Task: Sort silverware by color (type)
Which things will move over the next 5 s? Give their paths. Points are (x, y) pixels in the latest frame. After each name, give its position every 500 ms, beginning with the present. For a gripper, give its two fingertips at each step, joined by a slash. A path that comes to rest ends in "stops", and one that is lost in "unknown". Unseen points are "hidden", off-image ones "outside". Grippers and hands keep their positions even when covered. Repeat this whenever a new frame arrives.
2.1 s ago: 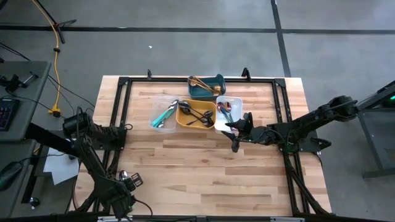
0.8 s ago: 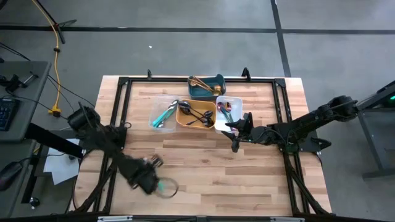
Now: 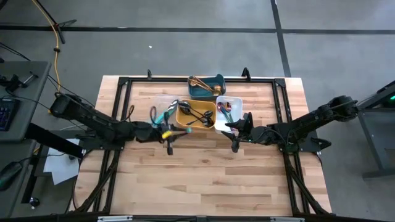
teal-handled utensil: (187, 129) (180, 124) stops
robot's left gripper: (189, 133)/(189, 134) (182, 125)/(182, 126) (182, 125)/(182, 126) stops

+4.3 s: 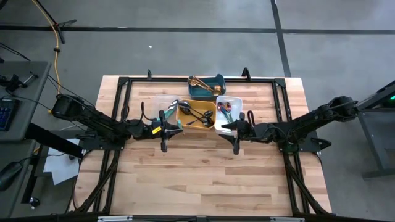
teal-handled utensil: (181, 126) (181, 126) (181, 126) (182, 123) (185, 107) (173, 97) (171, 105) (169, 109) (166, 112) stops
robot's left gripper: (183, 128)/(183, 129) (183, 128)/(183, 129) (183, 128)/(183, 129) (183, 128)/(183, 129) (184, 115)/(185, 116) (167, 98)/(167, 98) (166, 111)/(166, 111) (163, 114)/(164, 115) (164, 109)/(167, 112) (183, 109)/(184, 114) (181, 123)/(181, 129)

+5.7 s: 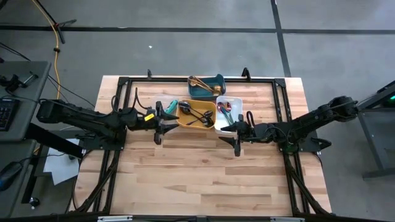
robot's left gripper: (179, 118)/(179, 124) (179, 118)/(179, 124) (179, 118)/(179, 124) (179, 118)/(179, 124) (174, 107)/(174, 114) (166, 112)/(166, 118) (164, 119)/(164, 125) (159, 120)/(158, 126) (155, 129)/(154, 135) (155, 128)/(154, 134) (155, 124)/(155, 130)
robot's right gripper: (219, 137)/(220, 129) (219, 137)/(220, 129) (219, 136)/(220, 128) (219, 136)/(220, 128) (219, 136)/(220, 128) (219, 136)/(220, 129) (219, 137)/(220, 129) (219, 139)/(219, 131) (219, 141)/(220, 133) (219, 141)/(220, 133) (230, 133)/(230, 129)

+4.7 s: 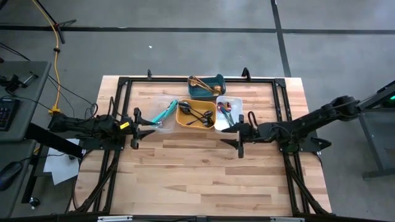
robot's right gripper: (220, 140)/(220, 132) (237, 131)/(237, 130) (240, 127)/(240, 127) (243, 130)/(243, 130) (244, 132)/(244, 132) (245, 132)/(245, 132) (251, 129)/(251, 129) stops

